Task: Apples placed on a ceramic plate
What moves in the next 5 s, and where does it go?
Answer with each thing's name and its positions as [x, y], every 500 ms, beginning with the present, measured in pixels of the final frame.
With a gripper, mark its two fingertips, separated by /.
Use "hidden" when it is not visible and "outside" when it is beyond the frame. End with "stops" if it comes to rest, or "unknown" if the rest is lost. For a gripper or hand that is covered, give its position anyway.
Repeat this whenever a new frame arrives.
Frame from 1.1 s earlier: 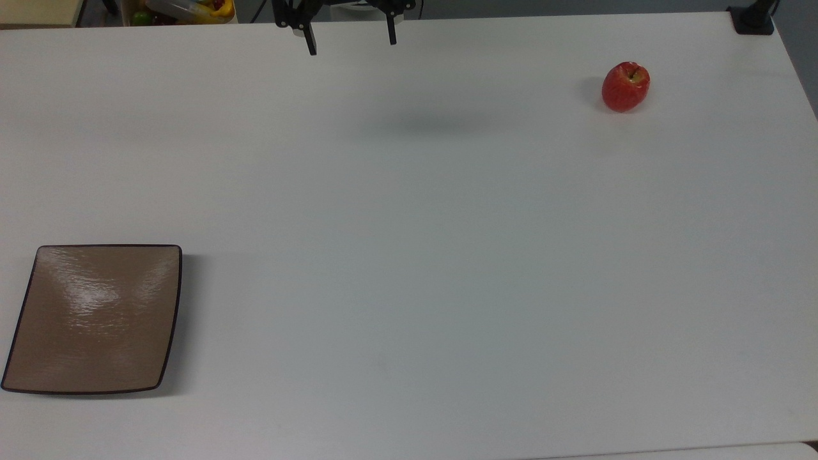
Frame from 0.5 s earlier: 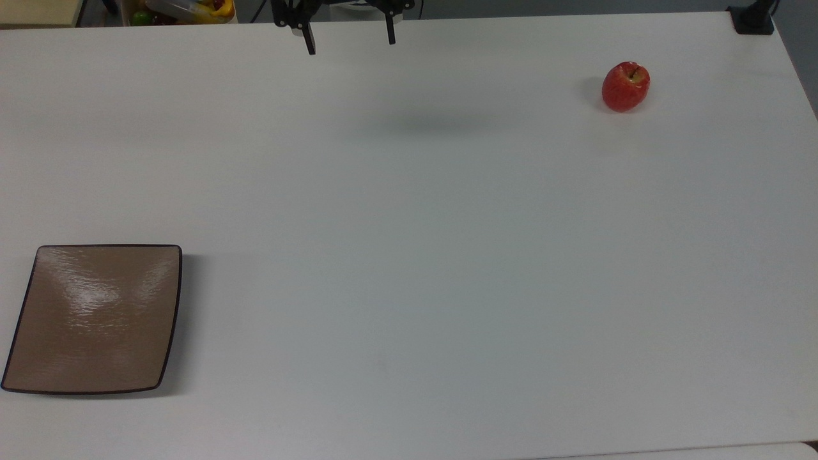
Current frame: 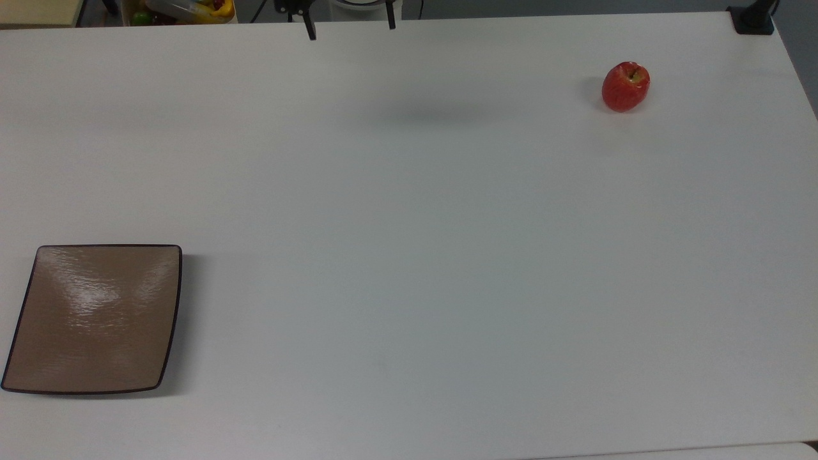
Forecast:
red apple: [625, 87] [625, 87] [625, 87] [625, 87] [625, 87] [625, 87] [625, 87] [625, 87] [626, 87] [614, 94] [564, 59]
black two-finger gripper: [313, 40]/[392, 28] outside outside outside outside [611, 76]/[640, 45] [604, 86]/[634, 58] [600, 99]/[630, 69] [607, 103]/[633, 75] [591, 110]/[623, 83] [535, 72]/[582, 47]

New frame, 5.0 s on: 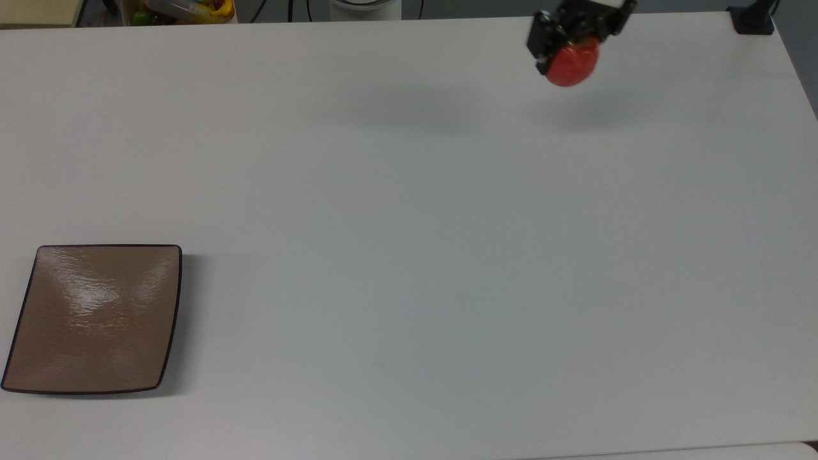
red apple: [571, 60] [432, 49] [296, 106] [193, 205] [145, 281] [109, 290] [91, 295] [92, 309] [87, 302] stops
black two-finger gripper: [542, 73]/[589, 47] [401, 62]/[458, 40] [266, 117]/[326, 109] [162, 213]/[226, 212] [114, 286]/[175, 290] [81, 293]/[141, 301] [61, 292]/[125, 303] [57, 287]/[128, 301] outside outside outside

